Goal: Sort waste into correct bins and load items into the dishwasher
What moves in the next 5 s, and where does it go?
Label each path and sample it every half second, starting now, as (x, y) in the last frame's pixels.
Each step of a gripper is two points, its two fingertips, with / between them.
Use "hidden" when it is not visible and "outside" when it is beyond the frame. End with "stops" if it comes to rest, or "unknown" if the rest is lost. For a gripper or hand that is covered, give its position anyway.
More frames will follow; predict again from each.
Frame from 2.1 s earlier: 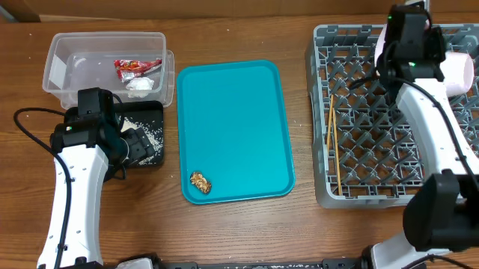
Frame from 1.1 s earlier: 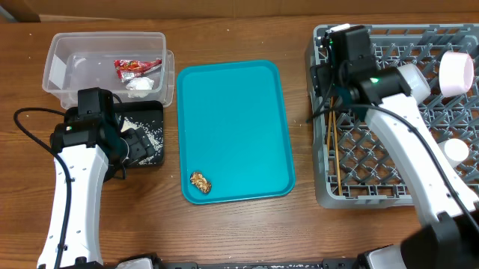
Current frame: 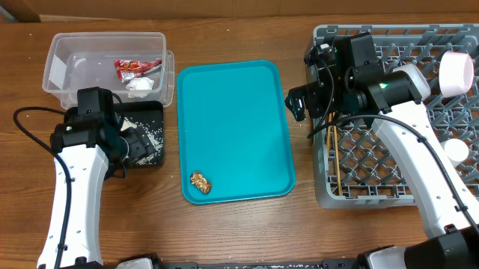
robot's left gripper: (118, 165)/(147, 149) (138, 158)/(169, 146) (179, 180)/(214, 165) (202, 190)/(232, 167) (203, 188)/(231, 165) (197, 193)/(224, 168) (194, 196)/(220, 170) (198, 195)/(218, 174) (202, 193)/(213, 180) (202, 190)/(208, 184) (178, 161)/(183, 156)
robot's right gripper: (288, 105)/(322, 95) (291, 119)/(326, 113) (292, 122)/(326, 117) (293, 122)/(328, 118) (334, 104)/(367, 113) stops

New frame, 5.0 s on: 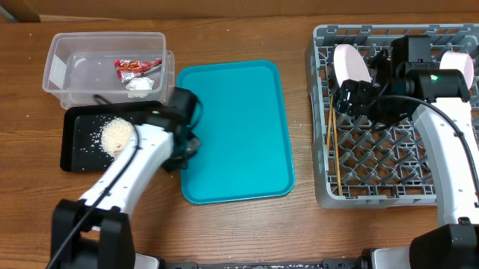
robot's left gripper: (178, 161)/(183, 156) (116, 159)/(120, 153) (93, 164)/(96, 159) (91, 169)/(101, 154) (77, 130)/(95, 109) (157, 125)/(192, 121) (152, 153)/(186, 148) (131, 168)/(174, 163) (126, 181)/(169, 175) stops
robot's right gripper: (334, 103)/(367, 113) (334, 102)/(367, 112) (334, 102)/(367, 112) (334, 102)/(367, 112) (329, 90)/(363, 100) (303, 101)/(336, 104) (319, 118)/(354, 124) (339, 108)/(379, 112) (348, 130)/(389, 133) (344, 129)/(384, 133) (340, 135)/(378, 139)

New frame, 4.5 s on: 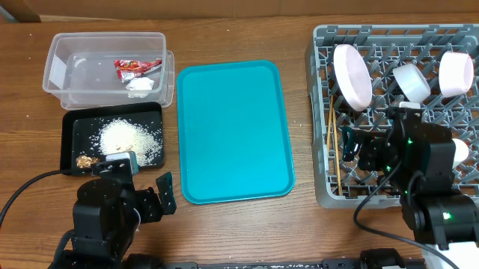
robot's left gripper: (126, 181)/(169, 175) (126, 181)/(169, 175) (127, 181)/(170, 175) (127, 181)/(170, 175) (127, 181)/(170, 175) (127, 181)/(170, 175) (127, 181)/(170, 175) (127, 176)/(169, 171) (135, 150)/(176, 153) (138, 157)/(178, 160) (138, 157)/(178, 160)
robot's right gripper: (344, 129)/(384, 133) (340, 136)/(379, 140) (345, 154)/(384, 154) (347, 149)/(386, 145) (341, 153)/(379, 149) stops

